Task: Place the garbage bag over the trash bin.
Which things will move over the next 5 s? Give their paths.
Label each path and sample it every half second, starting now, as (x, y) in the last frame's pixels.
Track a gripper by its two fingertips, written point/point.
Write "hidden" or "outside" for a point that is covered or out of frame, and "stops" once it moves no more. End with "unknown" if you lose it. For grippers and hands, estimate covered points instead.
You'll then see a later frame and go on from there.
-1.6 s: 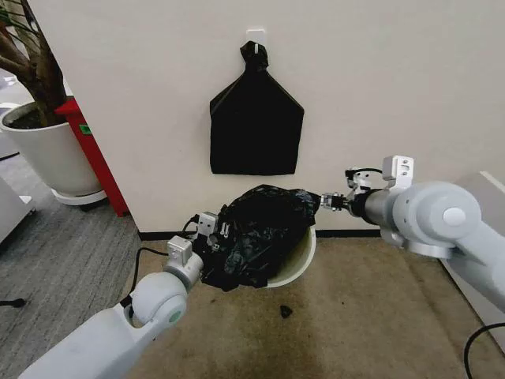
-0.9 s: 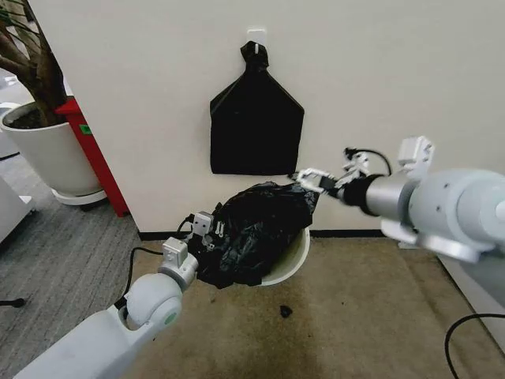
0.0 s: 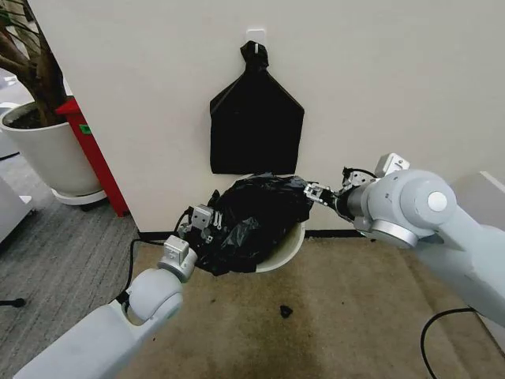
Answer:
black garbage bag: (250, 221) (251, 220) (253, 219) (256, 215) (260, 211) (261, 213) (267, 221) (271, 230) (275, 237) stops
white round trash bin: (256, 224) (255, 221) (254, 218) (252, 216) (255, 212) (258, 214) (264, 222) (269, 230) (273, 238) stops
robot's left gripper: (222, 197)/(223, 198) (220, 189)/(221, 189) (216, 191)/(217, 191) (214, 191)/(215, 191) (215, 191)/(215, 191) (223, 188)/(223, 188) (225, 202)/(225, 202) (227, 214)/(228, 214) (234, 221)/(235, 221) (236, 218)/(236, 218) (236, 215)/(236, 215)
robot's right gripper: (335, 212)/(306, 194) (346, 233)/(315, 216) (356, 231)/(324, 219) (355, 224)/(324, 218) (349, 202)/(317, 193) (330, 220)/(300, 205) (330, 243)/(299, 226) (313, 279)/(286, 256) (294, 276)/(267, 254) (303, 285)/(275, 262) (302, 282)/(274, 260)

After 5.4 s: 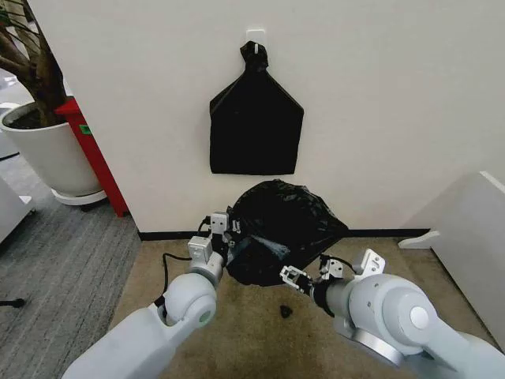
black garbage bag: (282, 231) (279, 227) (270, 225) (267, 226) (275, 233) (281, 238) (283, 236) (287, 236) (283, 232) (270, 223) (259, 215)
robot's left gripper: (236, 210)/(237, 210) (232, 206)/(233, 206) (228, 210)/(229, 210) (223, 197)/(223, 197) (233, 208)/(234, 208) (238, 210)/(239, 210) (241, 208)/(242, 208) (245, 207)/(246, 207) (244, 205)/(244, 205) (229, 199)/(229, 199) (224, 203)/(224, 203)
robot's right gripper: (310, 295)/(281, 273) (316, 303)/(287, 282) (328, 305)/(299, 285) (333, 284)/(304, 262) (306, 271)/(278, 251) (270, 242)/(241, 261) (271, 246)/(254, 259) (263, 248)/(258, 251) (249, 280)/(249, 280) (268, 286)/(268, 286) (286, 272)/(286, 272)

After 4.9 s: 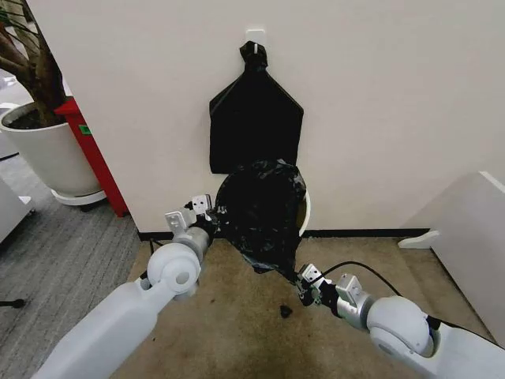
black garbage bag: (260, 216) (254, 213) (249, 213) (255, 217) (262, 221) (268, 224) (268, 224) (270, 226) (271, 230) (270, 238) (260, 247)
white round trash bin: (263, 211) (256, 209) (249, 208) (256, 212) (263, 216) (268, 219) (269, 219) (270, 219) (270, 220) hidden hidden
robot's left gripper: (224, 202)/(225, 202) (220, 205)/(220, 205) (214, 206)/(214, 205) (218, 201)/(218, 201) (228, 201)/(229, 201) (231, 197)/(232, 197) (233, 196)/(233, 196) (231, 194)/(231, 194) (233, 199)/(233, 199) (226, 210)/(227, 210) (217, 225)/(217, 225)
robot's right gripper: (284, 274)/(283, 274) (288, 261)/(282, 269) (291, 253)/(270, 276) (339, 217)/(304, 218) (325, 220)/(294, 208) (339, 228)/(309, 215) (337, 233)/(308, 219) (348, 243)/(317, 229) (363, 253)/(330, 241) (365, 252)/(332, 242) (342, 244)/(315, 238)

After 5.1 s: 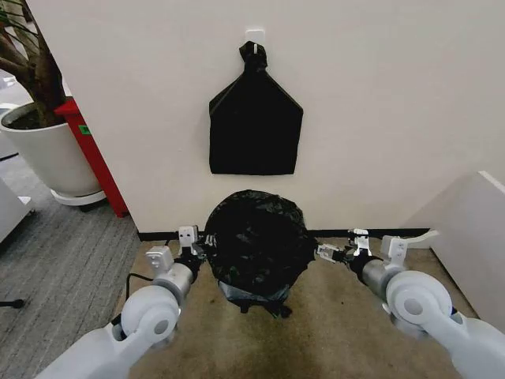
black garbage bag: (258, 249) (252, 245) (251, 243) (252, 240) (255, 237) (259, 233) (261, 235) (254, 240) (254, 247) (264, 254) (267, 253)
white round trash bin: hidden hidden hidden hidden hidden hidden (263, 236) hidden hidden (267, 251) (267, 250)
robot's left gripper: (215, 227)/(215, 227) (213, 237)/(213, 237) (209, 240)/(209, 240) (213, 241)/(214, 241) (214, 236)/(214, 236) (222, 237)/(222, 237) (223, 246)/(223, 246) (216, 245)/(217, 244) (216, 237)/(216, 237) (229, 224)/(229, 224) (231, 223)/(231, 223)
robot's right gripper: (341, 245)/(314, 241) (345, 242)/(320, 240) (325, 278)/(303, 255) (298, 294)/(276, 271) (310, 302)/(286, 281) (320, 298)/(293, 285) (327, 294)/(300, 284) (321, 288)/(293, 277) (346, 252)/(319, 241) (323, 216)/(308, 208) (331, 224)/(313, 216)

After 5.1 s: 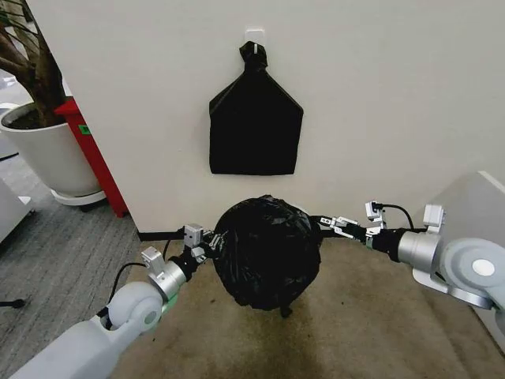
black garbage bag: (267, 253) (273, 255) (272, 255) (272, 253) (273, 256) (273, 254) (274, 256) (281, 262) (282, 258) (277, 257) (270, 257)
white round trash bin: (267, 250) (274, 252) (272, 252) (273, 251) (274, 252) (274, 251) (275, 252) (283, 259) hidden hidden hidden
robot's left gripper: (231, 223)/(231, 223) (235, 223)/(235, 223) (235, 223)/(236, 223) (236, 222)/(236, 222) (241, 221)/(241, 221) (237, 223)/(237, 223) (239, 223)/(239, 223) (245, 226)/(245, 226) (246, 226)/(246, 226) (237, 225)/(237, 225) (221, 233)/(221, 233)
robot's right gripper: (331, 225)/(314, 217) (338, 228)/(319, 222) (340, 215)/(323, 205) (329, 222)/(310, 215) (339, 225)/(319, 219) (333, 210)/(317, 201) (328, 217)/(308, 212) (344, 217)/(325, 211) (344, 218)/(326, 213) (348, 210)/(330, 203) (353, 178)/(331, 170)

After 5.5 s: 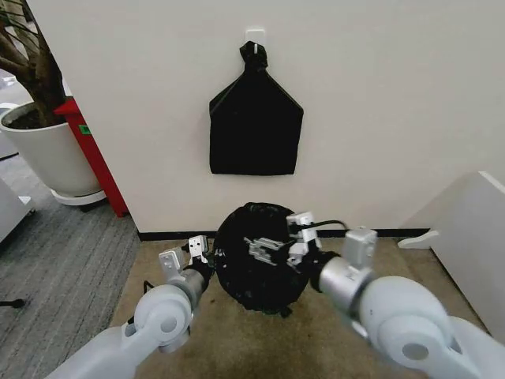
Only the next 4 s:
black garbage bag: (264, 257) (272, 253) (276, 246) (274, 241) (276, 237) (281, 238) stops
robot's left gripper: (224, 246)/(225, 246) (230, 238)/(231, 238) (234, 232)/(234, 232) (233, 227)/(234, 227) (235, 222)/(235, 222) (240, 223)/(240, 223) stops
robot's right gripper: (268, 224)/(242, 231) (269, 235)/(261, 233) (258, 251)/(258, 251) (263, 226)/(263, 226) (257, 244)/(257, 244) (274, 234)/(274, 234) (282, 236)/(282, 236) (283, 239)/(283, 239) (263, 240)/(263, 240)

